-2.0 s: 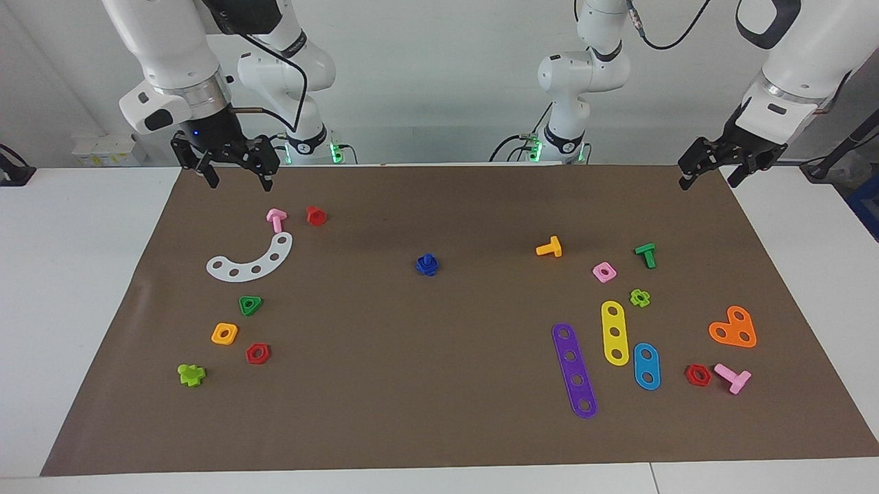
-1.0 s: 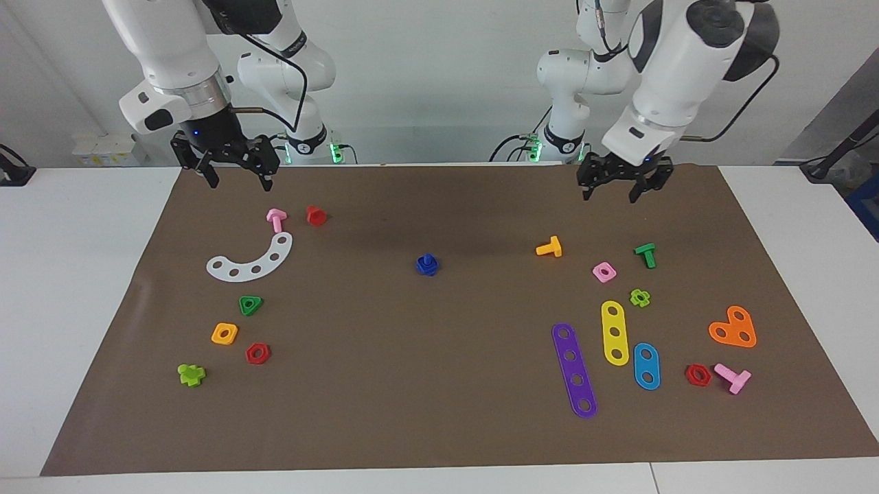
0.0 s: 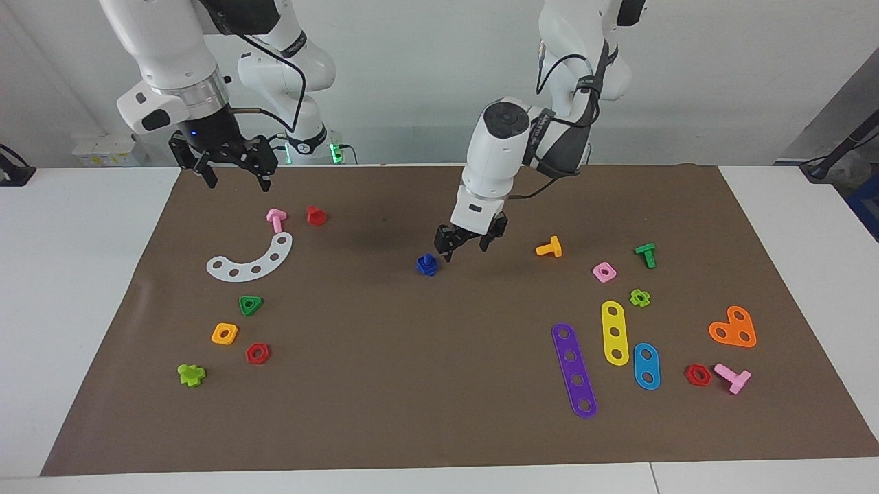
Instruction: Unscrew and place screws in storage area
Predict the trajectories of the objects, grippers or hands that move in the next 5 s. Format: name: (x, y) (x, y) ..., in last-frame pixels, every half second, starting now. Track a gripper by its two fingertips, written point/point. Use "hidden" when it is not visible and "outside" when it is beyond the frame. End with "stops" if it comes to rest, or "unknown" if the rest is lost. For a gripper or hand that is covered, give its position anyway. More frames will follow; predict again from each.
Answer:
blue square nut: (427, 263) (427, 263) (427, 263) (427, 263) (427, 263) (427, 262) (427, 259) (434, 259) (511, 284) (560, 291) (558, 290)
robot's left gripper: (442, 262)/(474, 252) (425, 274)/(452, 263) (419, 267)/(442, 259) (419, 268)/(439, 260) (418, 269)/(437, 262) (420, 268)/(436, 262) (418, 266)/(434, 259) (432, 267)/(448, 258) (522, 288)/(539, 282) (553, 294)/(571, 294) (551, 287)/(584, 287)
robot's right gripper: (215, 184)/(265, 188) (215, 184)/(265, 188) (215, 184)/(265, 188) (214, 184)/(264, 188) (214, 184)/(263, 188) (214, 184)/(263, 188) (214, 184)/(263, 188) (221, 192)/(270, 194) (301, 209)/(345, 211) (384, 234)/(423, 233) (408, 257)/(439, 256)

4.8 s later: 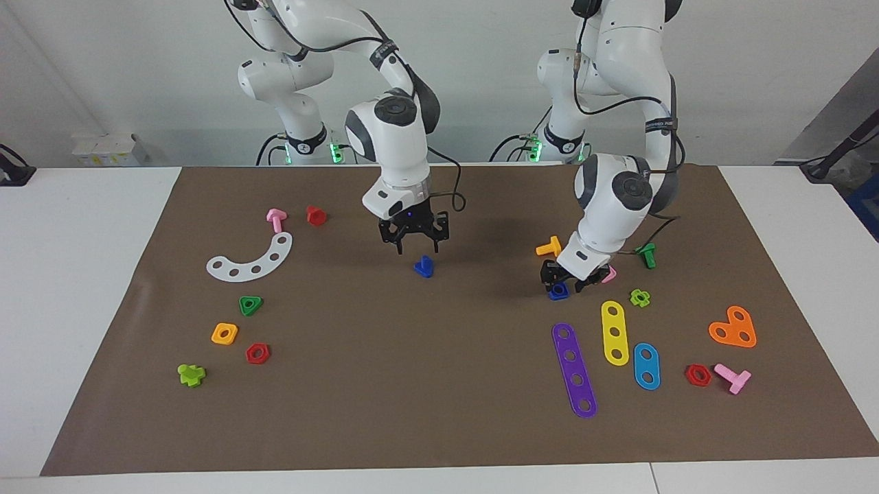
blue screw: (424, 266) (424, 266) (424, 266) (424, 266) (424, 266) (392, 268) (338, 278) (295, 294) (285, 299) stops
robot's left gripper: (550, 289)/(572, 290) (595, 274)/(633, 271) (680, 232)/(723, 228) (691, 187)/(735, 186) (683, 186)/(728, 186) (675, 186)/(720, 187) (670, 188)/(716, 189) (668, 189)/(715, 190) (679, 174)/(726, 174) (674, 184)/(720, 183) (672, 184)/(717, 183)
robot's right gripper: (401, 251)/(434, 250) (408, 265)/(438, 262) (410, 270)/(435, 267) (414, 268)/(437, 265) (422, 268)/(429, 267) (395, 267)/(403, 267) (324, 278)/(331, 279) (288, 292)/(296, 293) (273, 293)/(292, 296) (253, 277)/(291, 283) (232, 234)/(274, 242)

